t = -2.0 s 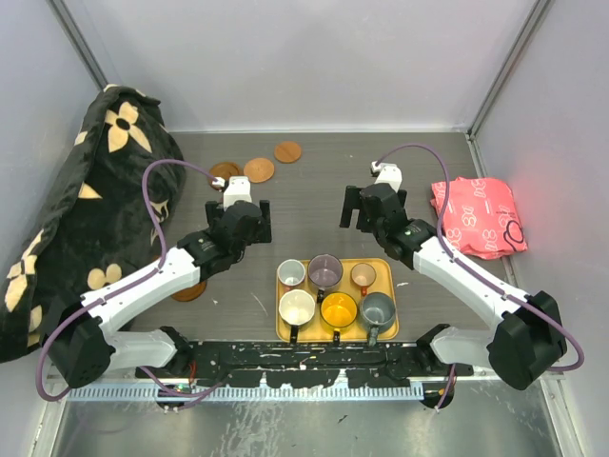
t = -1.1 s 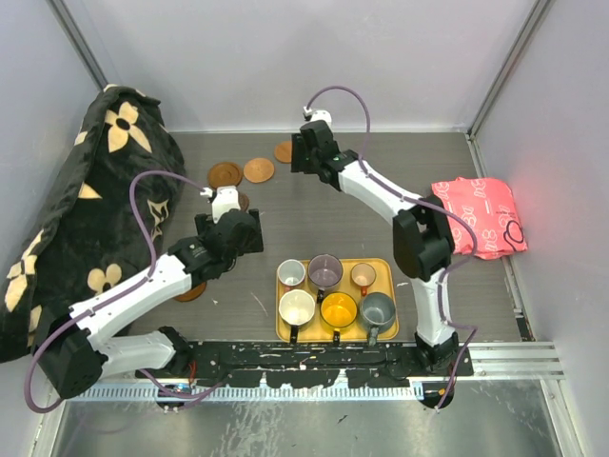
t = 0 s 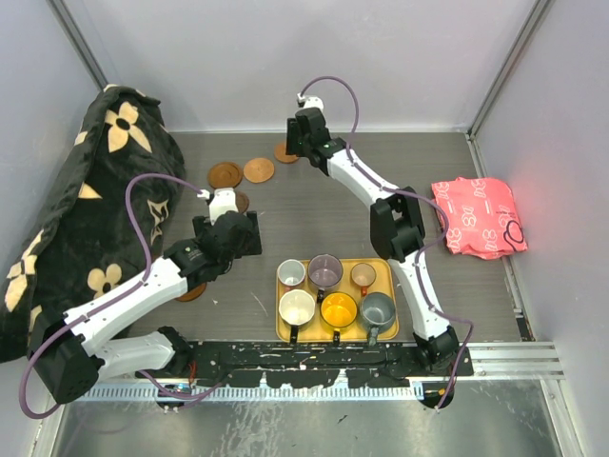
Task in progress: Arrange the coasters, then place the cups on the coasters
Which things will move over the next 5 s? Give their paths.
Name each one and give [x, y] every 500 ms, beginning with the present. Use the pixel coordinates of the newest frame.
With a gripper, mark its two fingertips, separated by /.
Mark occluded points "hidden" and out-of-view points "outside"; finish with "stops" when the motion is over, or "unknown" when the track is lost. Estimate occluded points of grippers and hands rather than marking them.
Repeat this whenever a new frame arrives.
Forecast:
light wooden coaster: [287, 151] [287, 151] [287, 151] [287, 151] [287, 151] [291, 154] [301, 160] [322, 174] [342, 185] [350, 187] [354, 187]
robot's right gripper: [287, 146]/[302, 146] [281, 148]/[296, 148] [277, 145]/[293, 147] [278, 150]/[293, 153] [278, 150]/[293, 153] [281, 151]/[296, 155] [294, 157]/[308, 161] [315, 171]/[329, 175] [342, 182]/[356, 186] [358, 182]/[370, 185] [358, 176]/[370, 179]

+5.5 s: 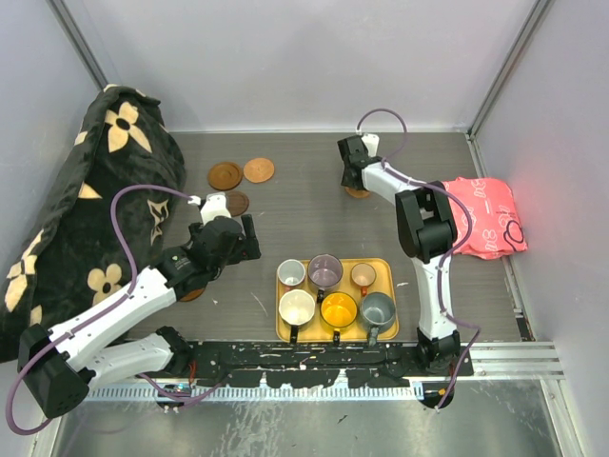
light wooden coaster: [259, 169] [259, 169] [259, 169] [259, 169] [259, 169] hidden [259, 169] [259, 169] [260, 170] [262, 174] [277, 189]
robot's left gripper: [222, 246]/[256, 241] [222, 247]/[256, 242] [222, 247]/[256, 242] [221, 245]/[256, 240] [232, 225]/[264, 221] [253, 186]/[280, 181] [252, 176]/[265, 173] [254, 172]/[265, 170] [256, 168]/[267, 167] [259, 174]/[269, 172] [277, 192]/[287, 192]
robot's right gripper: [353, 183]/[364, 185] [347, 180]/[359, 182] [344, 177]/[356, 180] [344, 177]/[356, 180] [351, 162]/[365, 165] [366, 187]/[381, 190] [368, 191]/[383, 194] [367, 191]/[382, 194] [366, 194]/[381, 197] [365, 195]/[380, 197] [369, 189]/[384, 192]

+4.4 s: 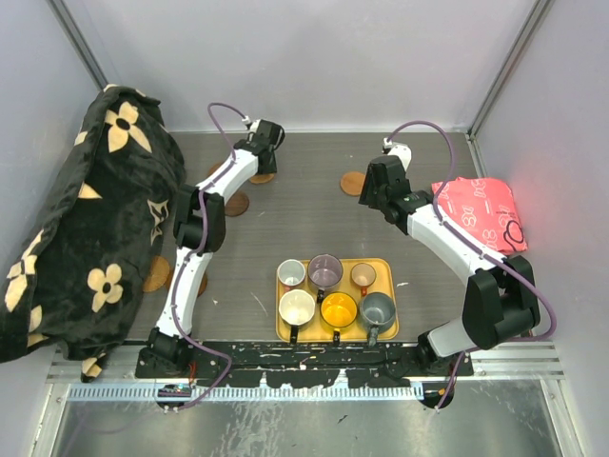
light wooden coaster: [261, 171] [269, 184] [309, 211] [337, 222] [343, 222] [343, 222] [343, 222] [343, 222] [343, 222] [351, 219] [356, 217]
robot's left gripper: [257, 173]/[268, 171] [269, 186]/[278, 185] [311, 216]/[321, 217] [339, 224]/[350, 226] [336, 225]/[351, 227] [312, 199]/[329, 199] [275, 216]/[292, 215] [265, 212]/[282, 210] stops
robot's right gripper: [365, 194]/[380, 197] [367, 192]/[382, 195] [385, 185]/[401, 190] [397, 190]/[414, 196] [397, 190]/[414, 196] [374, 206]/[388, 209] [343, 219]/[356, 220] [337, 219]/[348, 219] [337, 220]/[349, 220] [349, 215]/[361, 216] [353, 214]/[364, 215]

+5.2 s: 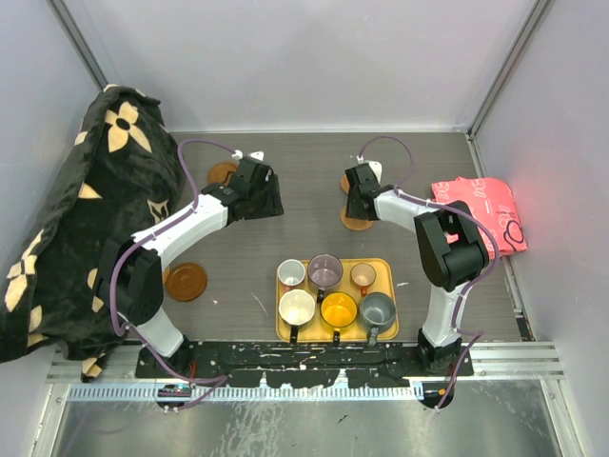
brown rimmed wooden coaster: [225, 175] [225, 175] [225, 175] hidden hidden [225, 175] [226, 176] [230, 177] [262, 184] [291, 193] [302, 192]
robot's left gripper: [264, 213]/[282, 210] [264, 213]/[282, 210] [264, 213]/[281, 210] [247, 189]/[264, 184] [231, 188]/[241, 183] [229, 178]/[236, 175] [221, 177]/[229, 174] [224, 176]/[232, 173] [262, 184]/[271, 182] [289, 192]/[298, 191] [302, 190]/[311, 188]
robot's right gripper: [354, 214]/[365, 215] [355, 213]/[367, 215] [354, 206]/[367, 208] [360, 199]/[373, 201] [358, 205]/[371, 206] [358, 206]/[370, 208] [358, 206]/[371, 208] [358, 206]/[370, 208] [359, 208]/[372, 210] [364, 205]/[377, 207] [366, 206]/[379, 208]

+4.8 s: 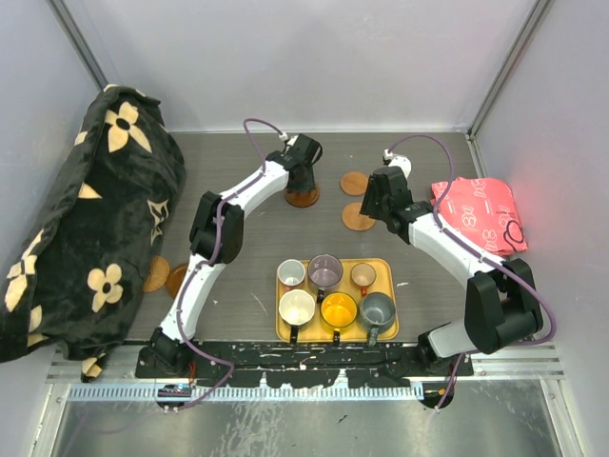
brown rimmed wooden coaster: [302, 193] [303, 191] [307, 188] [310, 186] stops
robot's left gripper: [300, 191]/[309, 189] [306, 187]/[315, 186] [313, 184]/[321, 182] [314, 181]/[323, 179] [313, 182]/[323, 180] [304, 177]/[314, 175] [255, 199]/[265, 197] [233, 213]/[242, 210] [229, 215]/[238, 212] [229, 208]/[238, 205] [233, 208]/[241, 205]

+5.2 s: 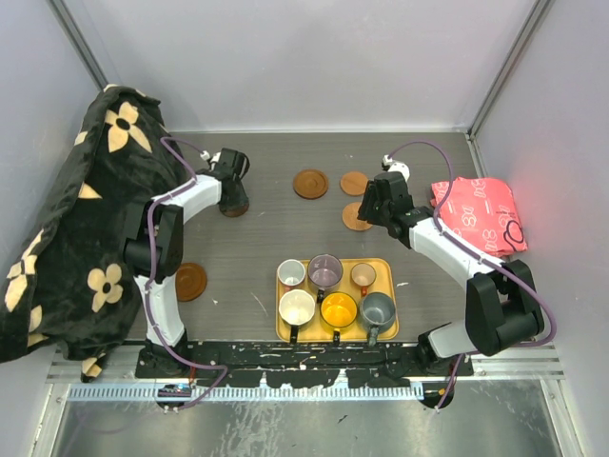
dark walnut coaster: [234, 203] [241, 208] [268, 214] [290, 217] [303, 218] [308, 219] stops
robot's left gripper: [234, 208]/[242, 205] [250, 213]/[258, 211] [284, 216]/[292, 215] [305, 218]/[313, 217] [318, 217]/[327, 217] [322, 219]/[331, 218] [326, 217]/[334, 217] [326, 217]/[334, 217] [318, 221]/[327, 221] [315, 221]/[324, 221] [308, 224]/[317, 223]

